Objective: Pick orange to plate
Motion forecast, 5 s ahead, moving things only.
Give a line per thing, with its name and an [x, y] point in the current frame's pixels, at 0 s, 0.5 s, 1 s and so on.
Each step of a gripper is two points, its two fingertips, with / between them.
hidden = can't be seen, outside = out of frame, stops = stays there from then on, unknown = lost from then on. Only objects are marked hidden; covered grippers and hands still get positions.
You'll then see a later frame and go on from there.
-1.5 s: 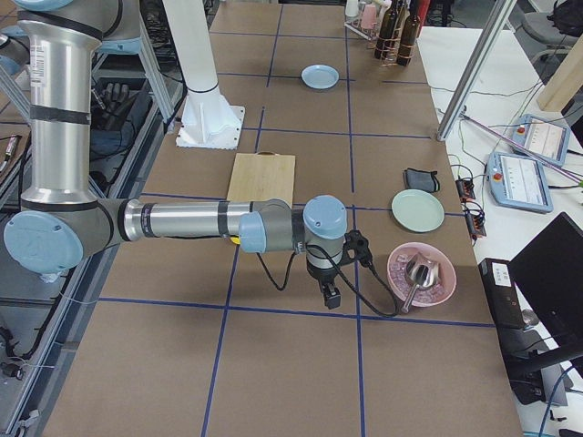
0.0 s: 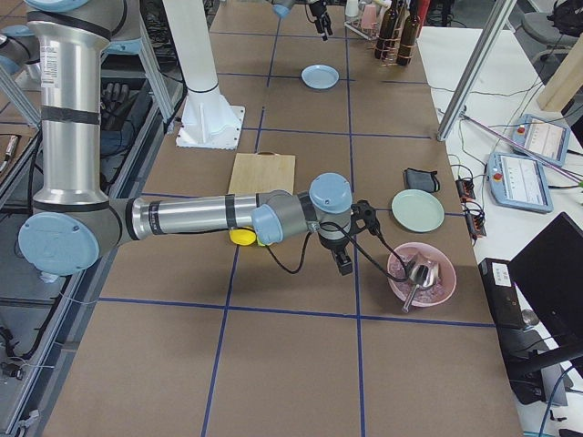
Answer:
light blue plate: [320, 76] [320, 76] [320, 76] [321, 77] [326, 80] [331, 83] [333, 93] [331, 116] [329, 131] stops
robot's left gripper: [330, 36]/[325, 41] [324, 55]/[322, 61] [327, 63]/[326, 66] [327, 66]/[326, 68] [326, 68]/[326, 69] [328, 67]/[328, 67] [341, 84]/[341, 84] [335, 113]/[335, 113] [330, 117]/[330, 118] [333, 108]/[333, 112] [342, 67]/[336, 74]

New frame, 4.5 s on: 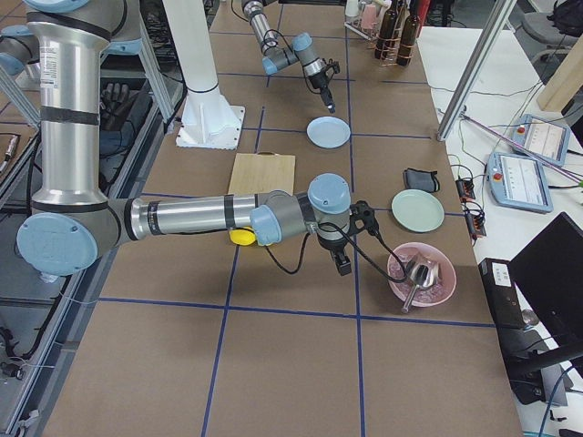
robot's left gripper: [333, 107]/[333, 112] [342, 66]/[336, 73] [352, 16]/[342, 24] outside/[331, 1] outside stops
robot's right gripper: [329, 242]/[342, 269] [330, 240]/[343, 267] [332, 238]/[344, 265] [332, 238]/[345, 265] [332, 237]/[345, 264] [337, 210]/[347, 236] [336, 181]/[347, 201] [329, 179]/[338, 196] [326, 183]/[335, 199] [327, 187]/[336, 204] [326, 196]/[335, 213]

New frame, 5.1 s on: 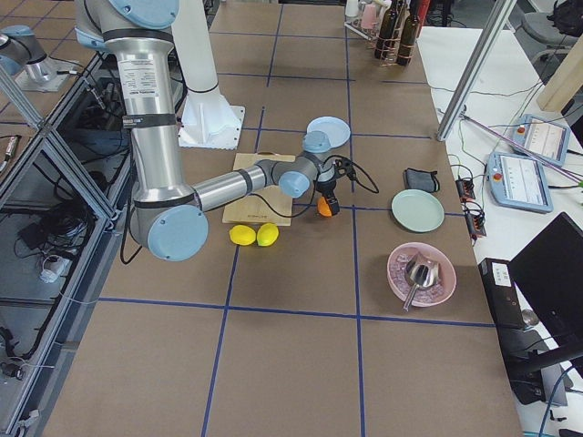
orange fruit: [327, 205] [328, 198] [329, 190] [332, 145] [333, 117] [331, 123] [330, 126] stops
robot's right gripper: [326, 197]/[334, 214] [322, 199]/[330, 215] [325, 186]/[331, 200] [329, 127]/[333, 139] [331, 115]/[333, 125] [328, 121]/[329, 130] [328, 125]/[329, 134] [331, 116]/[332, 128] [352, 110]/[357, 124] [374, 150]/[389, 169] [362, 231]/[377, 256]

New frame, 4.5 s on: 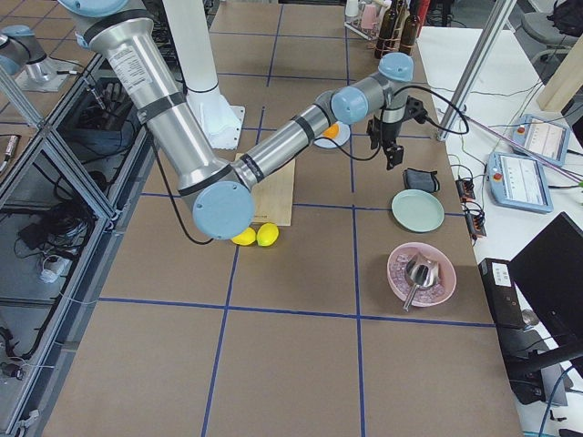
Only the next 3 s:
robot's right gripper: [374, 151]/[389, 169] [362, 231]/[377, 257] [320, 282]/[330, 311] [310, 290]/[318, 321] stops

